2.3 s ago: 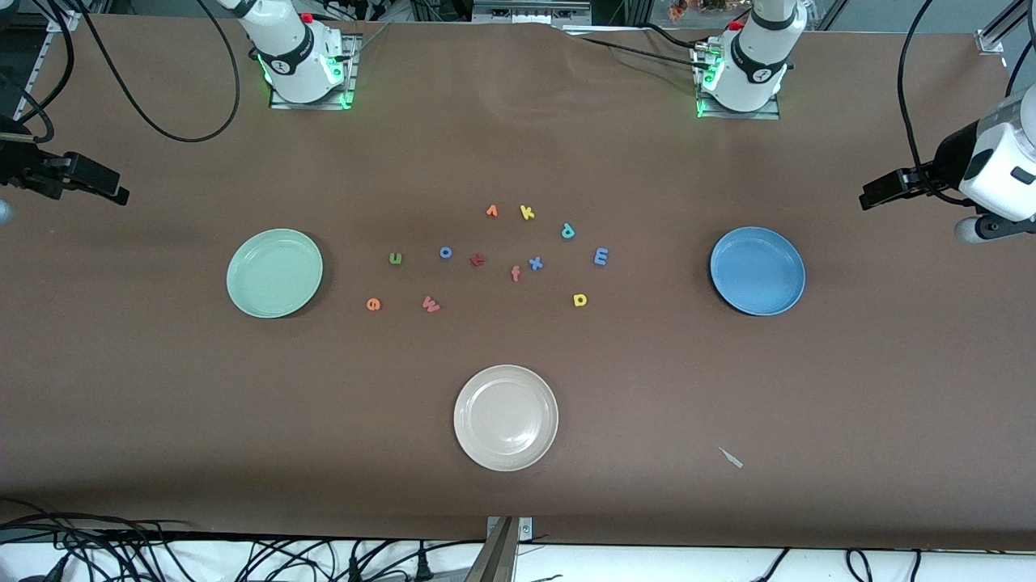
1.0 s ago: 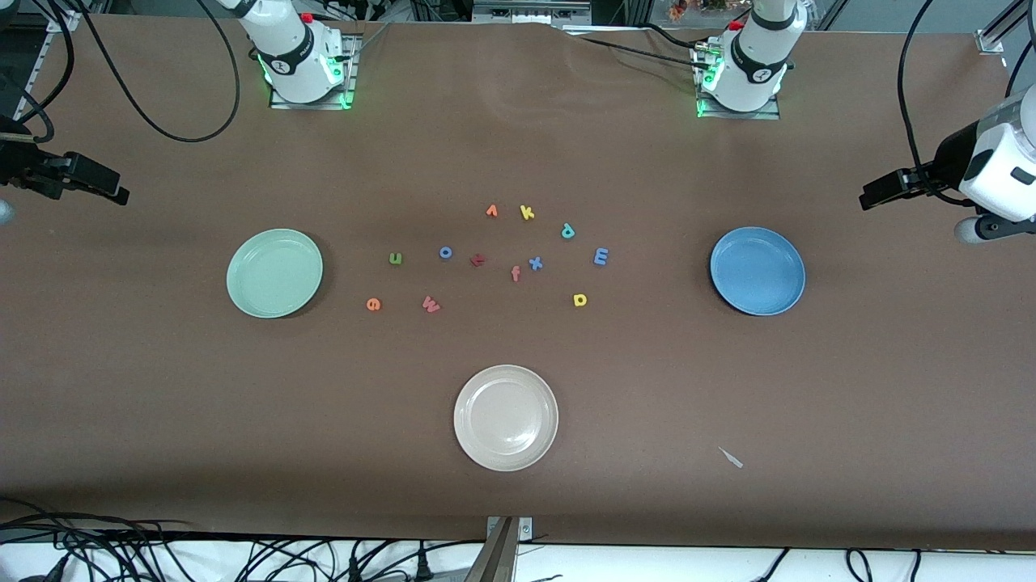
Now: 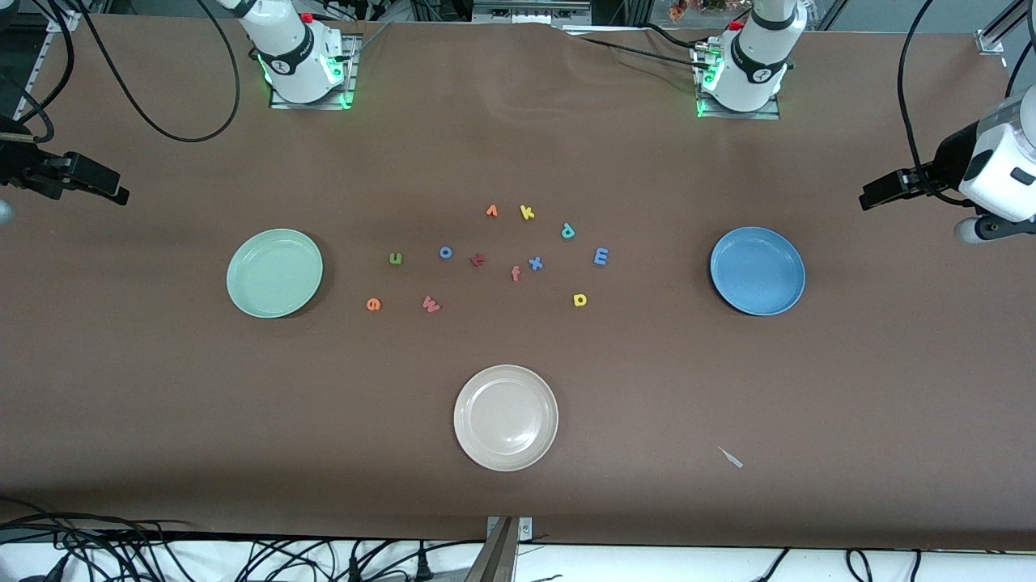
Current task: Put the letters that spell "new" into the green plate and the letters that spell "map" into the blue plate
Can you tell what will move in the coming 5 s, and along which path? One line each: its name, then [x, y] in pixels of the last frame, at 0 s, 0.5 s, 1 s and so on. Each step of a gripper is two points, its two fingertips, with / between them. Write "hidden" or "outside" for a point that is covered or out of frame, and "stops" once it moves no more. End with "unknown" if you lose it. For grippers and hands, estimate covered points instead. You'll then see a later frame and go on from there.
green letter n: [395, 259] [395, 259] [395, 259] [395, 259] [395, 259] [395, 259] [395, 259] [395, 259] [395, 259] [395, 259] [358, 263]
robot's left gripper: [863, 203]/[922, 190] [863, 203]/[922, 190] [861, 205]/[919, 192] [860, 206]/[918, 193] [860, 206]/[918, 193] [859, 206]/[917, 193] [856, 235]/[911, 222] [771, 287]/[821, 281] [664, 319]/[708, 317] [600, 312]/[642, 306] [571, 305]/[611, 296]
robot's right gripper: [63, 193]/[124, 199] [63, 193]/[124, 199] [63, 193]/[124, 199] [63, 193]/[124, 199] [94, 189]/[154, 192] [214, 219]/[269, 219] [324, 241]/[370, 245] [360, 248]/[398, 252] [381, 255]/[407, 256] [386, 258]/[405, 258] [385, 263]/[396, 263]

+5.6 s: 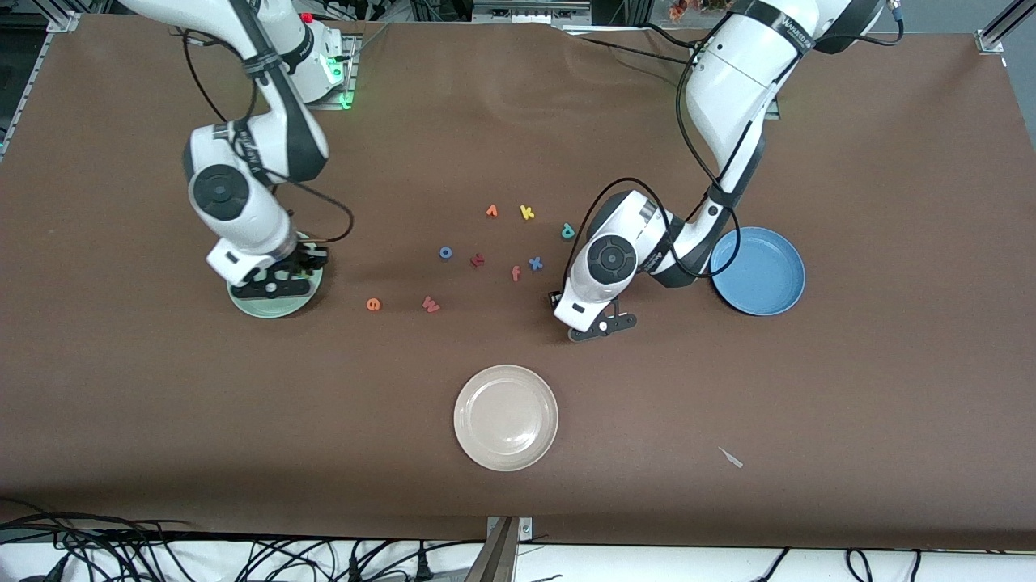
robot's left gripper: [561, 303]/[592, 295] [566, 302]/[586, 297] [569, 301]/[582, 297] [584, 298]/[596, 295] [651, 288]/[664, 288] [713, 277]/[726, 280] [744, 264]/[756, 268] [737, 254]/[764, 264] [648, 239]/[688, 252] [590, 235]/[629, 251] [582, 257]/[620, 270]
robot's right gripper: [298, 272]/[310, 271] [284, 267]/[295, 266] [273, 272]/[308, 269] [306, 281]/[353, 270] [364, 314]/[407, 299] [411, 313]/[447, 295] [414, 313]/[441, 299] [420, 310]/[435, 302] [413, 317]/[425, 312] [325, 313]/[338, 309] [264, 282]/[278, 279]

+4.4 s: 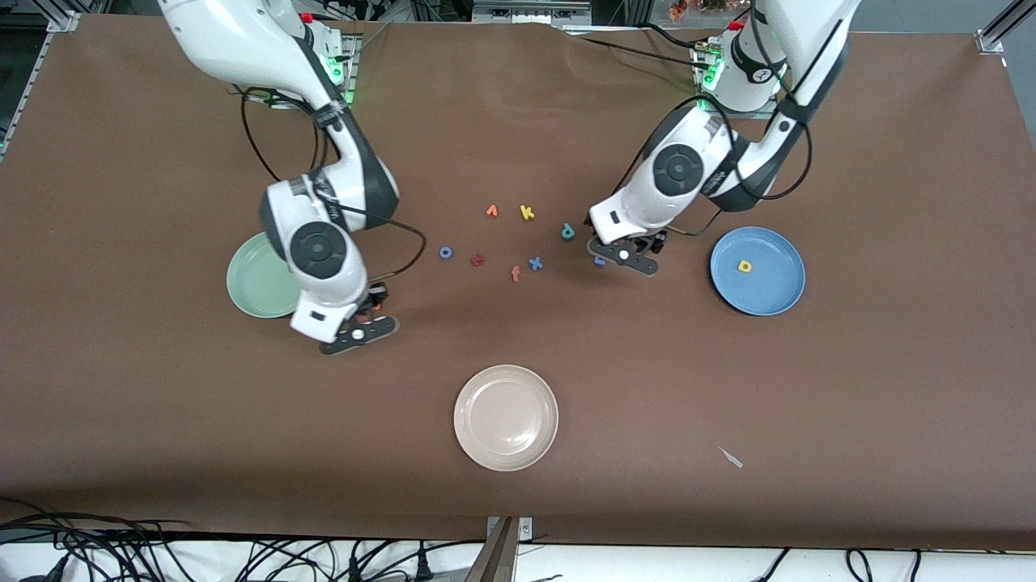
blue letter m: [601, 255] hidden hidden hidden hidden hidden hidden hidden hidden [751, 293] [751, 293]
robot's left gripper: [598, 232]/[638, 248] [582, 255]/[621, 268] [585, 257]/[619, 269] [594, 256]/[616, 263] [597, 258]/[610, 262] [622, 263]/[634, 266] [703, 258]/[715, 264] [748, 257]/[761, 268] [709, 247]/[745, 267] [633, 245]/[676, 247] [574, 240]/[613, 228]
robot's right gripper: [350, 317]/[363, 312] [269, 287]/[282, 283] [259, 276]/[273, 274] [243, 287]/[282, 280] [293, 298]/[332, 297] [350, 301]/[382, 305] [359, 303]/[381, 306] [350, 310]/[363, 311] [285, 277]/[298, 278] [271, 252]/[285, 251] [248, 259]/[289, 256]

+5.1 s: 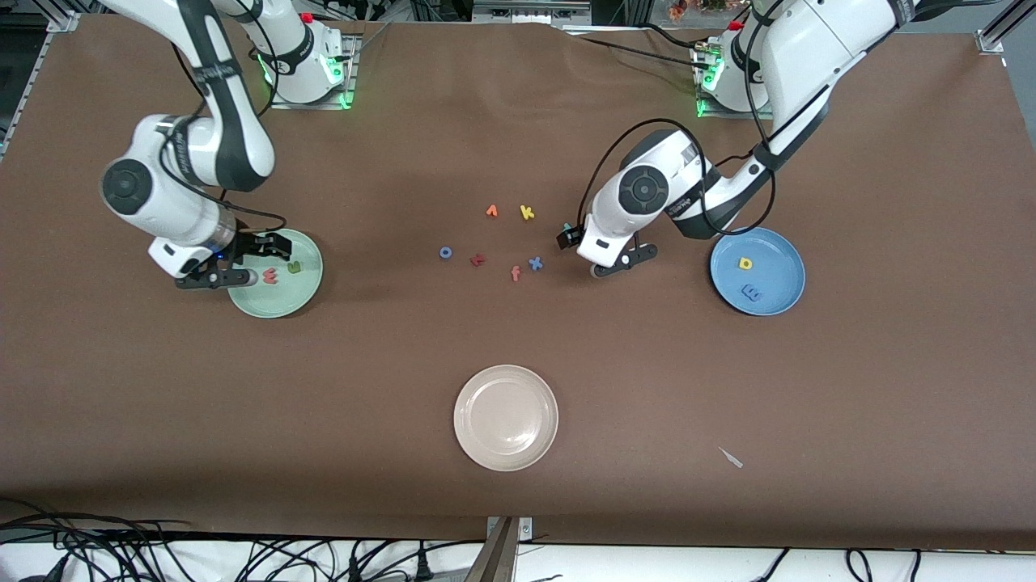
robot's left gripper: [569, 242]/[607, 228] [561, 249]/[593, 226] [551, 247]/[579, 221] [550, 242]/[573, 221] [557, 245]/[573, 228] [558, 243]/[569, 232] [560, 241]/[569, 234] [580, 242]/[590, 235] [646, 250]/[658, 246] [723, 261]/[737, 262] [743, 258]/[764, 266]
robot's right gripper: [242, 260]/[285, 257] [175, 242]/[225, 234] [75, 254]/[138, 248] [64, 227]/[129, 219] [46, 218]/[110, 210] [59, 198]/[124, 194] stops

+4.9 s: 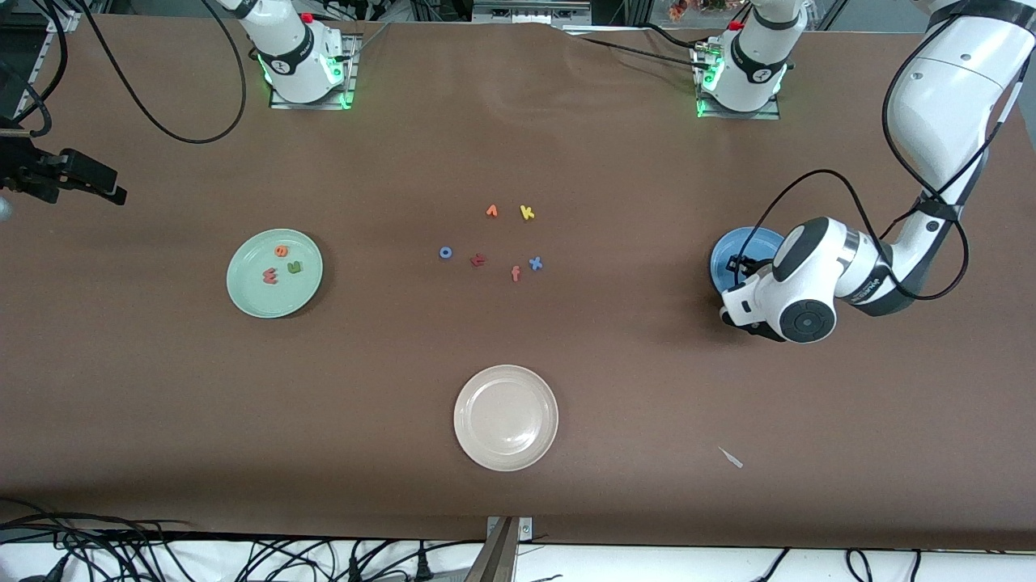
robot's left gripper: [745, 259]/[762, 265] [744, 257]/[785, 272] [758, 261]/[800, 276] [786, 268]/[832, 277] [862, 252]/[918, 248] [862, 221]/[924, 220] [858, 213]/[920, 213] stops

